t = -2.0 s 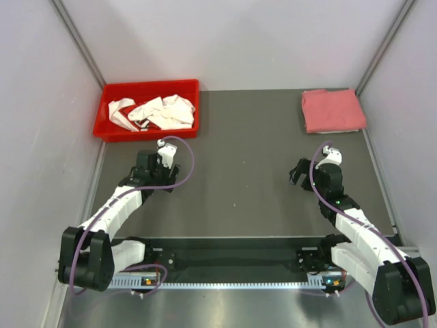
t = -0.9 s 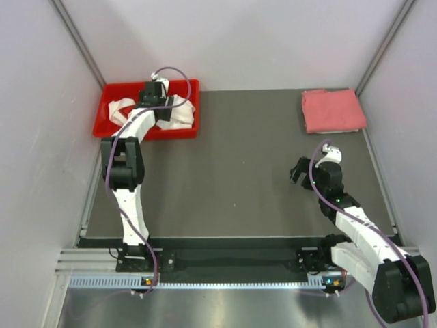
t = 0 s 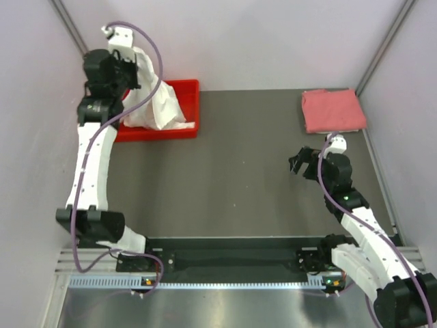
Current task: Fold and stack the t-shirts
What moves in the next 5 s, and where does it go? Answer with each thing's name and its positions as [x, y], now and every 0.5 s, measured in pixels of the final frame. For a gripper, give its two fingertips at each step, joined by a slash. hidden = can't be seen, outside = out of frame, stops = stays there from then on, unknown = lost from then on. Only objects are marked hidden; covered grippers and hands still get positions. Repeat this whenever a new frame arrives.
white t-shirt with red Coca-Cola print: [152, 100] [162, 130] [186, 166] [190, 168] [188, 166] [188, 166] [188, 165] [189, 165] [195, 161] [210, 150] [225, 140]
robot's left gripper: [136, 68]/[136, 68] [156, 87]/[157, 87] [224, 148]/[224, 148] [185, 140]/[200, 155] [156, 209]/[167, 223] [153, 220]/[164, 233] [154, 212]/[165, 227] [164, 177]/[174, 188] [169, 189]/[176, 202] [172, 198]/[173, 199] [164, 157]/[164, 158]
robot's right gripper: [291, 158]/[313, 162] [271, 154]/[291, 151] [261, 162]/[281, 159] [247, 178]/[266, 176] [246, 169]/[261, 170] [255, 166]/[255, 166] [257, 159]/[257, 159] [258, 160]/[258, 160] [261, 158]/[261, 158] [264, 157]/[264, 157] [282, 139]/[282, 139]

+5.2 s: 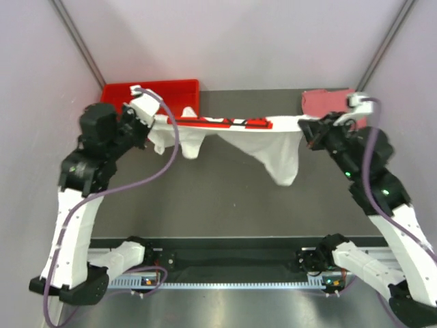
white t-shirt with red Coca-Cola print: [231, 135] [234, 136] [236, 137] [241, 146] [238, 155] [236, 159] [236, 159] [236, 159] [237, 172] [237, 183] [236, 186]
robot's left gripper: [149, 121]/[149, 121] [152, 116]/[152, 116] [160, 80]/[160, 80] [175, 151]/[175, 151] [179, 159]/[182, 162] [170, 156]/[181, 172] [177, 179]/[186, 199] [186, 191]/[186, 191] [174, 193]/[174, 193] [167, 214]/[170, 228] [169, 159]/[182, 177]
robot's right gripper: [303, 120]/[303, 119] [321, 110]/[321, 110] [314, 73]/[315, 73] [306, 152]/[306, 152] [290, 165]/[295, 166] [304, 163]/[319, 168] [293, 188]/[307, 196] [296, 187]/[297, 187] [303, 202]/[304, 202] [292, 221]/[308, 229] [299, 168]/[318, 175]

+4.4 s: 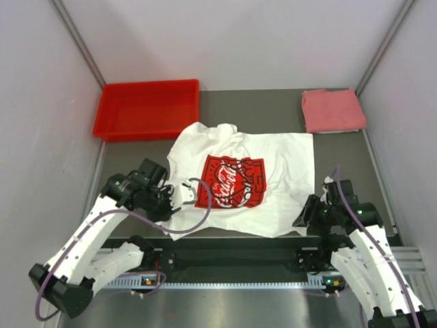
robot's left gripper: [168, 217]/[168, 220] [167, 167]/[180, 188] [170, 141]/[186, 150] [174, 149]/[180, 152] [171, 152]/[171, 152] [166, 148]/[168, 148] [166, 143]/[178, 149] [173, 194]/[179, 206] [179, 220]/[177, 240] [183, 228]/[178, 247] [186, 236]/[186, 237]
robot's right gripper: [295, 225]/[305, 231] [299, 174]/[319, 181] [308, 145]/[320, 149] [307, 144]/[315, 147] [308, 134]/[308, 134] [308, 119]/[318, 122] [313, 142]/[333, 149] [299, 190]/[319, 198] [296, 205]/[315, 216] [297, 213]/[314, 224] [309, 219]/[312, 221]

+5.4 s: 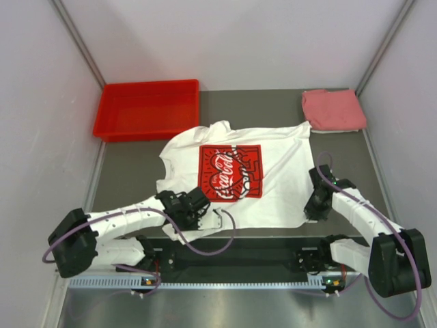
white t-shirt with red Coca-Cola print: [237, 180] [237, 171] [236, 163] [236, 161] [236, 161] [236, 161] [235, 168] [235, 172] stops
robot's left gripper: [184, 226]/[184, 226] [180, 173]/[180, 173] [182, 168]/[183, 171] [159, 152]/[172, 163] [171, 175]/[177, 179] [173, 185]/[173, 185] [157, 206]/[157, 206] [150, 201]/[157, 213] [155, 187]/[163, 198] [162, 193]/[164, 195] [166, 193]/[166, 193]
robot's right gripper: [310, 218]/[310, 218] [306, 186]/[306, 186] [302, 164]/[302, 164] [306, 157]/[321, 161] [306, 182]/[316, 186] [310, 183]/[310, 183] [316, 195]/[316, 196] [314, 197]/[325, 202] [261, 183]/[272, 182] [200, 205]/[203, 192] [182, 214]/[182, 203]

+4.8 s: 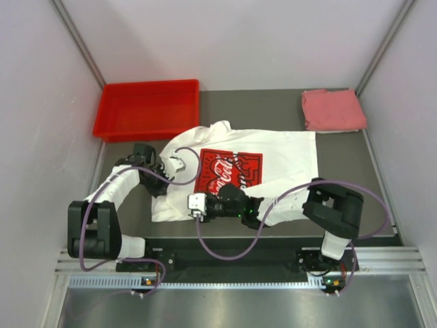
robot's left gripper: [166, 194]/[166, 194] [166, 193]/[166, 193] [166, 194]/[166, 194] [165, 194]/[165, 194] [165, 187]/[165, 187] [163, 174]/[165, 175] [160, 168]/[168, 173] [166, 170]/[173, 174] [164, 170]/[171, 173] [159, 166]/[167, 171] [158, 194]/[166, 200]
robot's right gripper: [188, 213]/[188, 201] [180, 215]/[179, 204] [180, 211]/[180, 206] [183, 207]/[183, 207] [191, 182]/[192, 182] [199, 169]/[199, 168] [204, 167]/[204, 166] [204, 165]/[204, 165] [207, 162]/[209, 161] [236, 154]/[248, 150] [302, 192]/[320, 202]

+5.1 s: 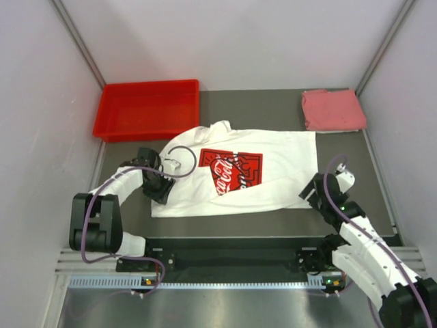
robot's left gripper: [159, 199]/[166, 203] [166, 201]/[166, 201] [162, 204]/[162, 204] [152, 167]/[167, 181] [179, 128]/[193, 137] [190, 126]/[198, 130] [195, 127]/[199, 129] [194, 123]/[202, 127] [194, 125]/[200, 128] [198, 128]/[198, 128] [192, 134]/[192, 134]
robot's right gripper: [306, 192]/[323, 204] [312, 201]/[312, 202] [312, 207]/[312, 208] [315, 185]/[326, 193] [313, 144]/[325, 148] [309, 139]/[321, 143] [313, 137]/[317, 139] stops

